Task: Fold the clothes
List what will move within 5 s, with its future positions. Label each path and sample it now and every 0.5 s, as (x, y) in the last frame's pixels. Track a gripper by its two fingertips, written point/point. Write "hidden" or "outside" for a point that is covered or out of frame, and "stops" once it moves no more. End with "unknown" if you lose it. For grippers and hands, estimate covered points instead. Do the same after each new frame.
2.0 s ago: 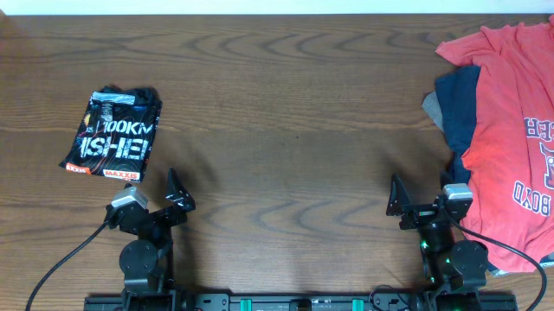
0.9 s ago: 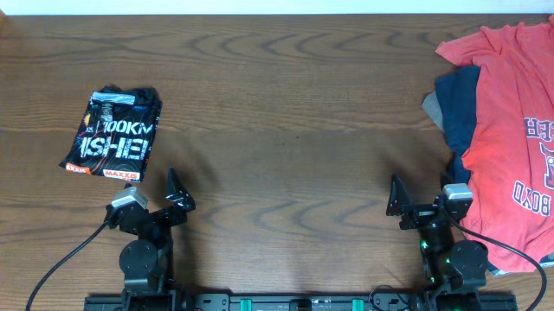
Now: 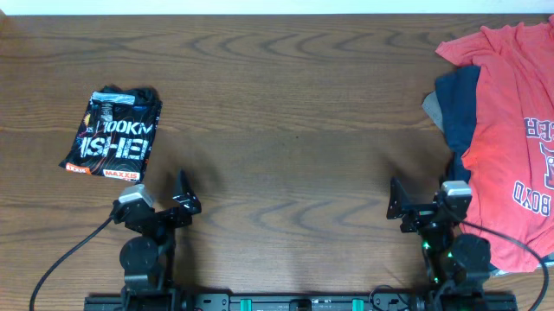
red soccer T-shirt: (514, 143) (514, 143) (514, 143) (514, 143) (514, 139) (509, 125) (476, 115) (431, 125) (419, 134) (419, 134) (408, 132)
navy blue garment: (502, 164) (502, 164) (502, 164) (502, 164) (502, 164) (502, 164) (493, 163) (480, 162) stops
robot's left gripper: (141, 183)/(181, 172) (139, 183)/(182, 169) (142, 180)/(185, 166) (142, 180)/(185, 166) (142, 180)/(185, 166) (142, 180)/(185, 166) (142, 179)/(185, 165) (145, 179)/(186, 164) (196, 187)/(229, 172) (260, 198)/(292, 189) (305, 177)/(306, 177)
robot's right gripper: (394, 178)/(438, 176) (401, 172)/(448, 175) (448, 202)/(489, 220) (464, 222)/(482, 231) (462, 235)/(462, 235) (445, 163)/(445, 163) (313, 175)/(313, 175) (281, 191)/(297, 181) (370, 149)/(403, 151) (402, 157)/(446, 169) (410, 164)/(443, 172)

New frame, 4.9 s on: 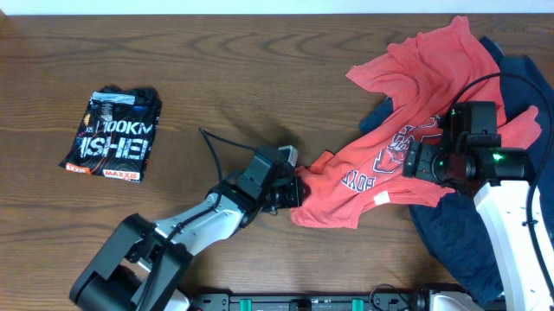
red soccer T-shirt: (421, 134) (359, 125) (296, 115) (247, 108) (245, 109) (238, 109) (238, 109) (238, 108) (234, 109) (231, 128) (231, 150)
navy blue garment: (476, 162) (476, 162) (476, 162) (476, 162) (483, 165) (511, 179) (513, 189) (514, 195) stops
robot's left gripper: (309, 190)/(311, 189) (191, 66)/(191, 66) (164, 67)/(165, 66) (141, 95)/(168, 69) (245, 134)/(278, 123) (281, 162)/(315, 156) (294, 175)/(322, 151) (305, 154)/(323, 126) (297, 149)/(298, 148) (231, 227)/(232, 226) (199, 238)/(200, 237)
robot's right gripper: (406, 162)/(443, 171) (415, 165)/(447, 173) (407, 169)/(433, 173) (389, 158)/(390, 158) (391, 144)/(391, 144) (484, 149)/(499, 162) (457, 109)/(479, 119) (442, 112)/(466, 120) (442, 114)/(465, 122) (411, 126)/(435, 131) (347, 127)/(368, 130)

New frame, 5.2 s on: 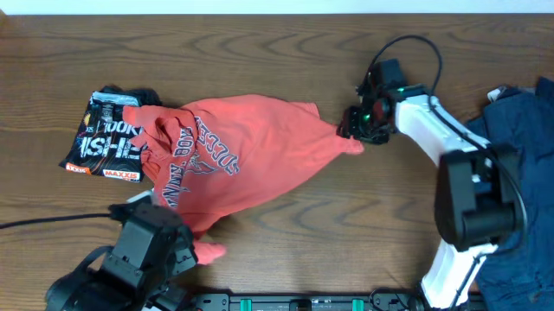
red soccer T-shirt: (230, 156) (233, 155) (245, 156) (260, 159) (258, 152) (313, 149) (290, 164) (317, 124) (312, 17) (312, 72) (311, 122)
robot's left gripper: (181, 237)/(182, 237) (161, 227)/(162, 226) (166, 209)/(167, 209) (167, 209)/(168, 208) (173, 176)/(174, 176) (150, 133)/(152, 132) (125, 126)/(126, 125) (194, 29)/(195, 29) outside (168, 79)/(169, 79) (194, 184)/(194, 184)
robot's right gripper: (337, 133)/(354, 137) (343, 140)/(343, 140) (390, 102)/(390, 102) (395, 157)/(396, 157) (395, 134)/(395, 134) (471, 101)/(471, 101) (508, 98)/(508, 98) (466, 25)/(466, 25) outside (496, 76)/(496, 76) (449, 187)/(449, 187)

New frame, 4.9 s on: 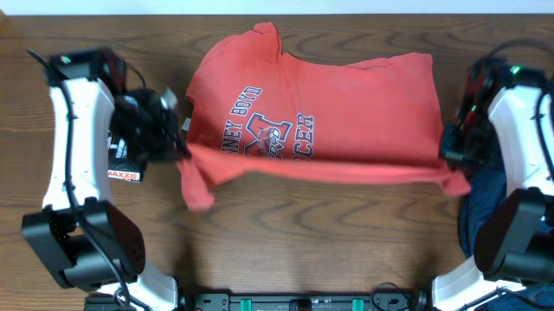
red soccer T-shirt: (312, 117) (307, 143) (307, 124) stops
robot's left gripper: (189, 160)/(190, 160) (193, 226)/(194, 226) (185, 165)/(186, 164) (191, 144)/(207, 135) (195, 165)/(213, 154) (195, 167)/(213, 155) (195, 167)/(213, 155) (195, 167)/(213, 155) (204, 154)/(227, 145) (206, 153)/(230, 147) (226, 151)/(227, 151)
robot's right gripper: (453, 172)/(453, 172) (450, 206)/(450, 206) (446, 167)/(447, 168) (433, 150)/(440, 152) (395, 170)/(419, 175) (393, 168)/(400, 170) (423, 144)/(423, 144) (458, 132)/(472, 139) (423, 149)/(436, 154) (413, 171)/(423, 174) (414, 173)/(422, 176)

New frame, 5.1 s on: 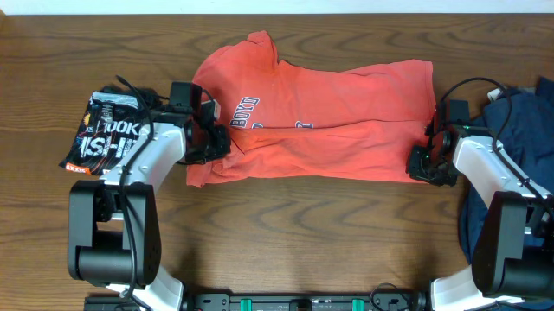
red soccer T-shirt: (307, 119) (307, 119) (307, 119) (306, 120) (302, 121) (297, 125) (297, 125) (297, 125) (304, 127) (311, 129) (313, 131)
robot's left gripper: (227, 148)/(228, 148) (221, 97)/(240, 90) (197, 175)/(222, 167) (194, 182)/(203, 180) (162, 173)/(163, 173) (163, 182)/(164, 181) (165, 181)/(166, 181) (165, 181)/(166, 181) (170, 182)/(171, 182) (171, 164)/(172, 164) (156, 182)/(158, 182)
robot's right gripper: (414, 174)/(422, 176) (413, 174)/(422, 176) (414, 174)/(421, 176) (414, 174)/(421, 177) (423, 180)/(430, 182) (443, 184)/(450, 187) (429, 160)/(445, 166) (419, 189)/(422, 190) (451, 189)/(451, 189) (457, 189)/(457, 189) (458, 190)/(458, 190)

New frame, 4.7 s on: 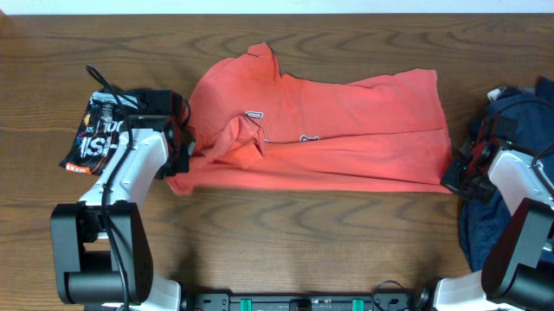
robot's left gripper: (160, 171)/(162, 171) (175, 192)/(181, 192) (186, 202)/(199, 200) (181, 205)/(200, 202) (183, 191)/(187, 190) (153, 173)/(159, 172) (156, 168)/(162, 169) (187, 174)/(196, 174) (193, 183)/(197, 182) (180, 183)/(200, 183) (190, 184)/(191, 184)

